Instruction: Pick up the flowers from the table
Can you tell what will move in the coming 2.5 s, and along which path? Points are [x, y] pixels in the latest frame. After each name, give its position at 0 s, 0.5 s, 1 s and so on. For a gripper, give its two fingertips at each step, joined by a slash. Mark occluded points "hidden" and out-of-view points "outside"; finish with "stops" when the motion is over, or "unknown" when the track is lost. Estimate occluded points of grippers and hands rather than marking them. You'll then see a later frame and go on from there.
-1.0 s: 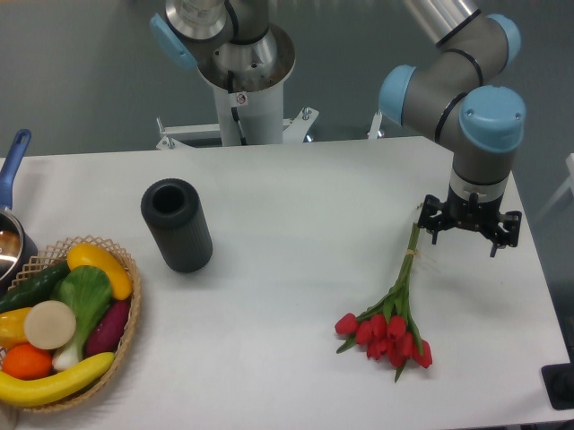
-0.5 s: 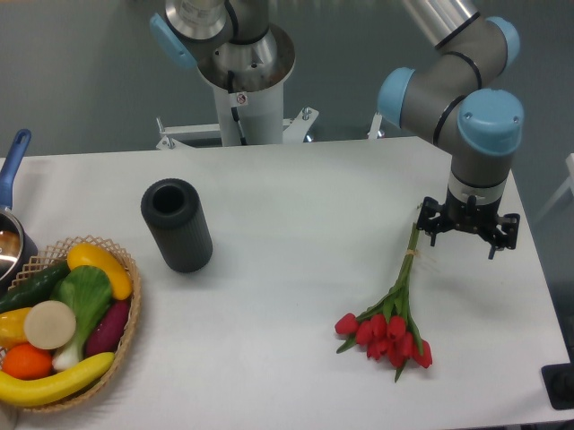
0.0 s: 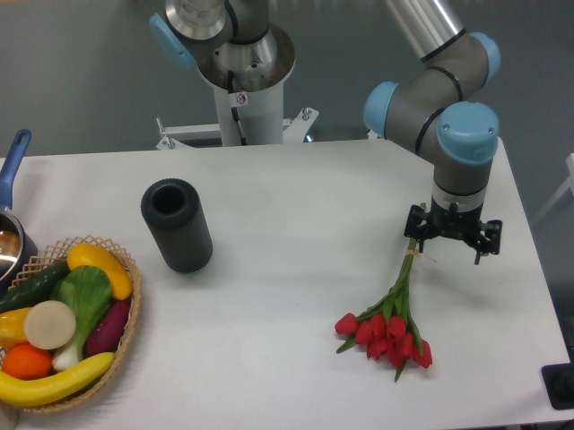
bunch of red tulips: [391, 316] [391, 316] [389, 315] [387, 315] [394, 316] [423, 314]
gripper: [475, 258]/[424, 248] [456, 271]/[407, 259] [429, 277]/[383, 263] [406, 280]/[388, 273] [403, 278]/[403, 278] [442, 273]/[442, 273]

